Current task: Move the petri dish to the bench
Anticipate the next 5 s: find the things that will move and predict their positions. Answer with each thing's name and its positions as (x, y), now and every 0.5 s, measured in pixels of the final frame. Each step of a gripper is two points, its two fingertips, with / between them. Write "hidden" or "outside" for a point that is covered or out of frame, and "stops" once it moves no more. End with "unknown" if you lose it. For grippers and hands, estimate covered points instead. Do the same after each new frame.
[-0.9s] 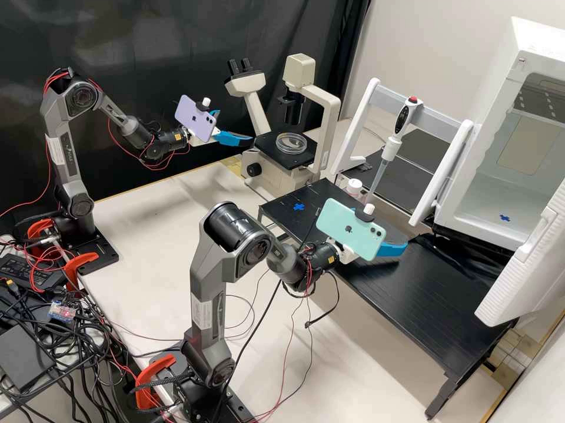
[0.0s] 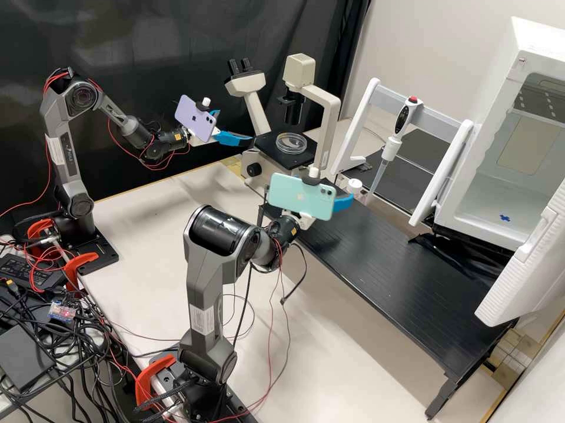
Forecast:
robot's right gripper: (356, 200)/(304, 180) (320, 152)/(267, 145) (309, 130)/(259, 128) (328, 143)/(281, 134) (326, 153)/(280, 139) (322, 152)/(277, 138) (311, 153)/(289, 146) (311, 154)/(289, 148) (314, 156)/(291, 150) (312, 160)/(290, 154) (303, 163)/(278, 158)

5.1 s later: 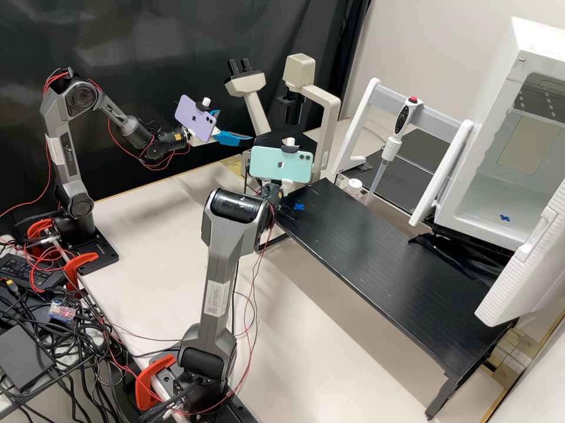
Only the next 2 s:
robot's right gripper: (304, 164)/(279, 159) (326, 196)/(300, 187) (320, 208)/(294, 198) (331, 215)/(277, 198) (328, 197)/(269, 186)

